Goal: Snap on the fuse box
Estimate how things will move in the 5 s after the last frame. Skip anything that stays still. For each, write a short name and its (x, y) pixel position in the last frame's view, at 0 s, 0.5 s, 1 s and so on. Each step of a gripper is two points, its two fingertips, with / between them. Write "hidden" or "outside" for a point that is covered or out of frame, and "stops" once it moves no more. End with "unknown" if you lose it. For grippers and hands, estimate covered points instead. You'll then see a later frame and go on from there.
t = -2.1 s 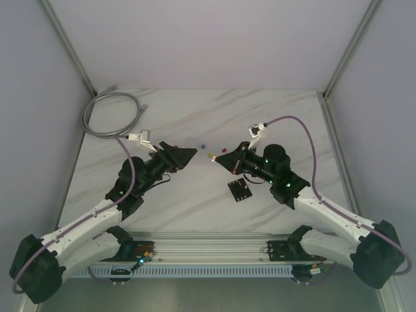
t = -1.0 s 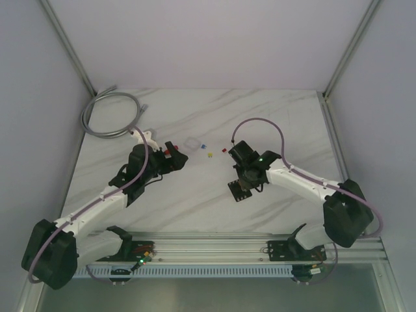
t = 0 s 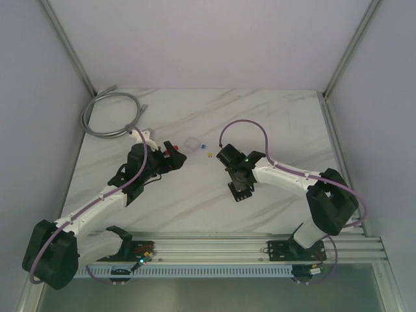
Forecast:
robot's right gripper: (243, 187)/(243, 187) (243, 188)/(243, 188) (244, 188)/(244, 188) (244, 189)/(244, 189) (238, 190)/(238, 190) (238, 190)/(238, 190) (238, 190)/(238, 190) (238, 190)/(238, 190) (238, 190)/(238, 190) stops

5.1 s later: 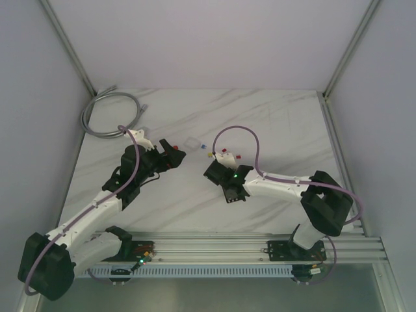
robot's right gripper: (235, 192)/(236, 192) (235, 193)/(236, 192) (230, 191)/(234, 189) (228, 186)/(232, 185) (233, 191)/(235, 190) (233, 191)/(233, 191) (233, 192)/(233, 192) (228, 183)/(232, 182) (239, 153)/(247, 151) (236, 150)/(245, 148) (235, 156)/(242, 154)

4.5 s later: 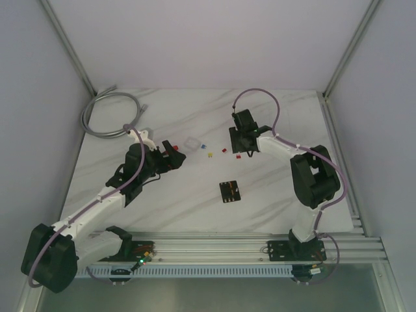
red blade fuse: (239, 157) hidden hidden hidden hidden hidden hidden hidden hidden hidden (204, 148)
robot's left gripper: (167, 160)/(184, 155) (168, 159)/(184, 155) (168, 160)/(184, 155) (168, 160)/(185, 155) (174, 158)/(190, 154) (189, 155)/(198, 152) (197, 156)/(202, 154) (202, 157)/(205, 155) (204, 156)/(204, 156) (201, 148)/(201, 148) (205, 145)/(205, 145)
robot's right gripper: (236, 149)/(245, 148) (235, 156)/(242, 155) (237, 157)/(242, 156) (238, 156)/(242, 156) (232, 162)/(236, 161) (210, 160)/(214, 157) (204, 162)/(207, 159) (203, 161)/(206, 158) (203, 160)/(206, 157) (201, 154)/(208, 149) (200, 151)/(204, 149)

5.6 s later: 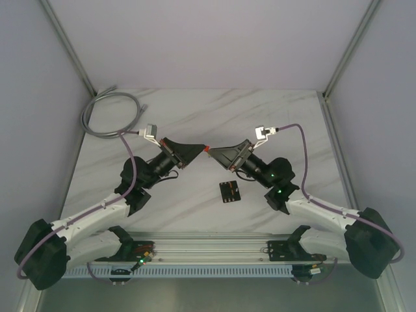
red blade fuse: (207, 149) (206, 147) (206, 148) (206, 148) hidden hidden (227, 181) hidden hidden hidden hidden
robot's left gripper: (205, 145)/(205, 145) (204, 144)/(204, 144) (206, 144)/(206, 144) (203, 145)/(203, 144) (182, 159)/(194, 157) (172, 168)/(191, 167) (171, 172)/(191, 171) stops
robot's right gripper: (209, 150)/(210, 149) (207, 148)/(208, 147) (207, 146)/(207, 146) (206, 147)/(206, 147) (216, 152)/(216, 152) (229, 174)/(229, 174) (227, 180)/(227, 180) (228, 184)/(228, 184) stops

